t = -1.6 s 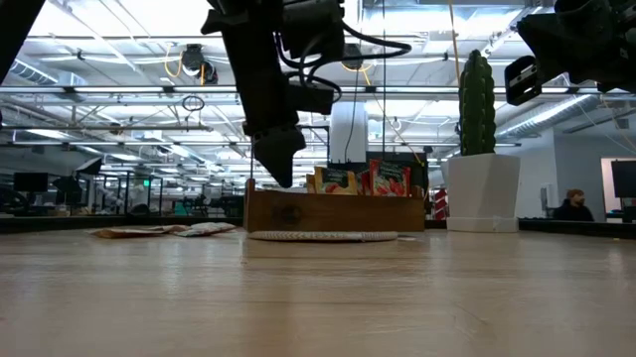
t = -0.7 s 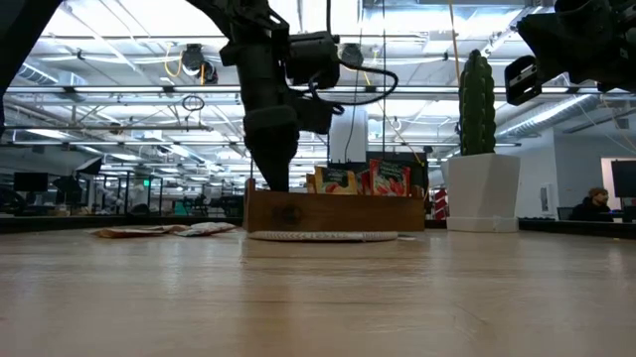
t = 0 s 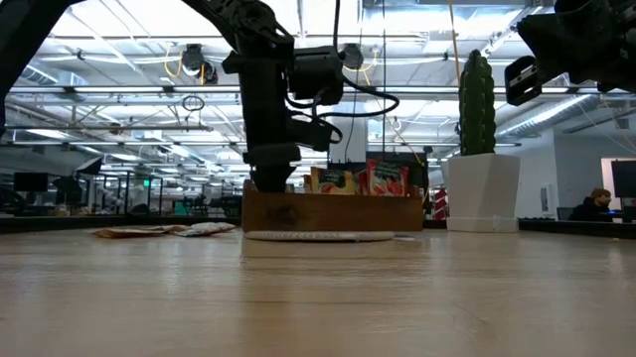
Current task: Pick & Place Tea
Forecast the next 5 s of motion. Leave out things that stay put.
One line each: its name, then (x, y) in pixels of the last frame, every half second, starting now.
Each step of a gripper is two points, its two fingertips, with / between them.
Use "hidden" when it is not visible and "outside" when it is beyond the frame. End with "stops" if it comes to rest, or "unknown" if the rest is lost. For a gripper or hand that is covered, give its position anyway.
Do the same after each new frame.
robot's left gripper: (274, 220)/(274, 220) (268, 218)/(268, 219) (288, 161)/(288, 161) (309, 174)/(309, 174) (321, 217)/(321, 217) (334, 197)/(334, 197) (287, 220)/(287, 220) (306, 158)/(306, 158) (235, 98)/(235, 98) (217, 110)/(217, 110) (223, 99)/(223, 98)
robot's right gripper: (521, 41)/(521, 41) (521, 41)/(521, 41) (521, 41)/(521, 41) (521, 42)/(521, 42) (521, 42)/(521, 42) (521, 42)/(521, 42) (521, 42)/(521, 42) (521, 39)/(521, 39) outside (478, 21)/(478, 21) (350, 106)/(350, 106)

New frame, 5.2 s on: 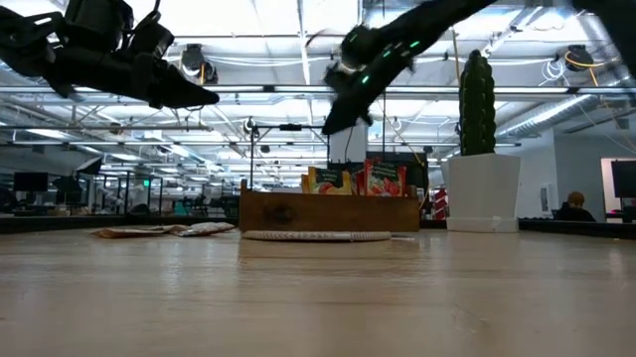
robot's left gripper: (223, 100)/(223, 100) (223, 103)/(222, 103) (223, 103)/(222, 102) (222, 104)/(222, 104) (222, 107)/(222, 106) (226, 99)/(226, 98) (281, 168)/(281, 168) (299, 195)/(298, 198) (296, 221)/(295, 226) (290, 236)/(289, 241) (274, 203)/(274, 203)
robot's right gripper: (326, 136)/(326, 137) (324, 217)/(330, 219) (324, 238)/(328, 232) (321, 229)/(330, 229) (298, 213)/(305, 214) (308, 207)/(315, 209) (314, 60)/(315, 61) (357, 18)/(357, 24) (386, 18)/(387, 31) (400, 16)/(400, 33) (400, 21)/(399, 37)

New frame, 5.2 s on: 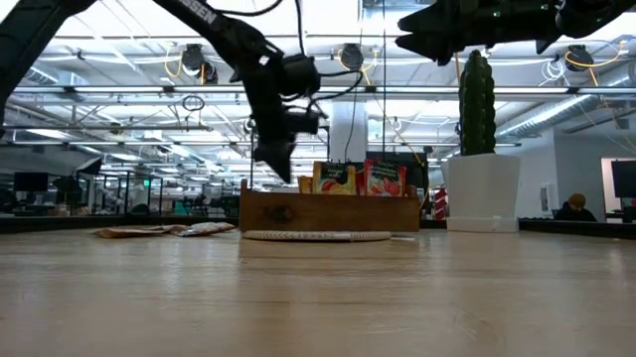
robot's left gripper: (290, 186)/(290, 187) (301, 191)/(303, 197) (295, 219)/(292, 223) (290, 236)/(286, 240) (282, 236)/(282, 237) (312, 183)/(315, 185) (305, 215)/(311, 218) (290, 233)/(294, 232) (246, 236)/(246, 236) (292, 221)/(292, 221) (276, 230)/(276, 230)
robot's right gripper: (400, 24)/(399, 40) (400, 29)/(399, 46) (404, 36)/(403, 52) (405, 36)/(404, 53) (405, 39)/(404, 56) (405, 41)/(404, 58) (405, 40)/(404, 58) (405, 37)/(404, 56) (405, 39)/(404, 57) (405, 50)/(404, 67) (407, 47)/(405, 64)

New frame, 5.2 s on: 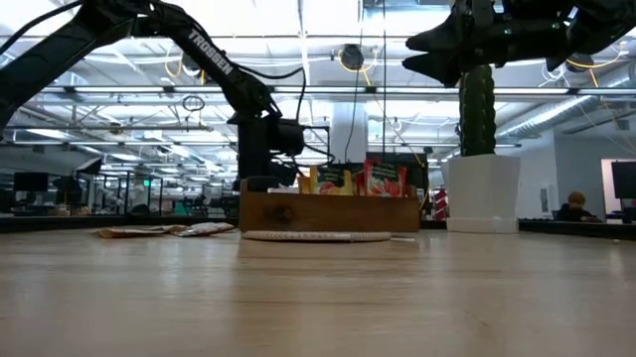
pale tea packet: hidden hidden hidden hidden (280, 177) (281, 113) (287, 132) (289, 169) (279, 176) (282, 182) (284, 187)
robot's left gripper: (255, 231)/(255, 231) (291, 204)/(302, 206) (277, 225)/(295, 227) (262, 239)/(273, 240) (273, 203)/(274, 202) (289, 116)/(289, 116) (288, 134)/(288, 134) (297, 171)/(297, 171) (286, 181)/(288, 181) (284, 186)/(291, 186) (281, 186)/(293, 185)
robot's right gripper: (408, 44)/(405, 62) (408, 44)/(405, 62) (408, 39)/(405, 59) (408, 34)/(405, 55) (408, 34)/(406, 55) (446, 24)/(440, 39) (453, 19)/(447, 37) stops

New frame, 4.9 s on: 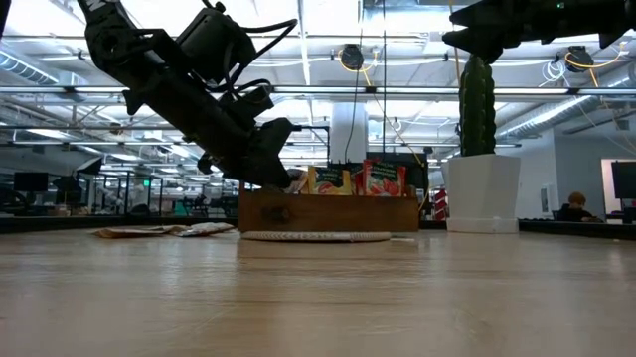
robot's left gripper: (281, 186)/(293, 185) (279, 182)/(291, 183) (274, 135)/(282, 137) (260, 177)/(260, 172) (265, 194)/(262, 190) (269, 183)/(265, 178) (273, 186)/(269, 181) (273, 181)/(273, 181) (278, 178)/(278, 178) (275, 164)/(275, 164) (272, 189)/(272, 189)
robot's right gripper: (453, 17)/(447, 36) (453, 18)/(447, 37) (453, 21)/(447, 39) (451, 27)/(445, 45) stops

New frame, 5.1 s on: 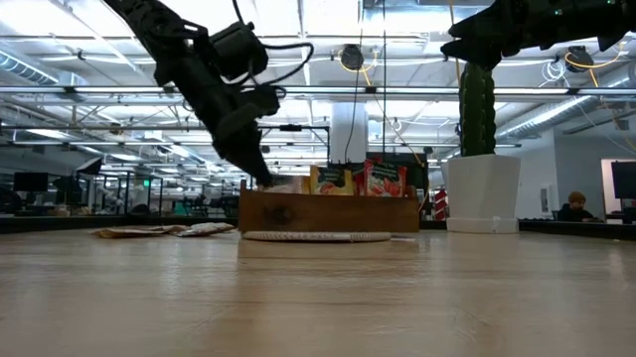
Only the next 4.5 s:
pale tea packet: (279, 194) (271, 196) (271, 196) (270, 198) (268, 198) (266, 196) (264, 194) stops
wooden tea box: (329, 211) (329, 211) (329, 211) (328, 211) (322, 211) (318, 211) stops
yellow tea packet: (332, 189) (332, 189) (332, 189) (331, 189) (325, 190) (321, 190) stops
red tea packet: (385, 185) (385, 185) (385, 185) (383, 185) (378, 185) (376, 185) stops
robot's left gripper: (271, 186)/(271, 186) (259, 171)/(261, 170) (260, 158)/(260, 157) (274, 198)/(274, 198) (262, 225)/(262, 225) (266, 225)/(266, 225) (268, 220)/(268, 220) (268, 208)/(267, 210) (245, 152)/(247, 156) (205, 206)/(212, 208)

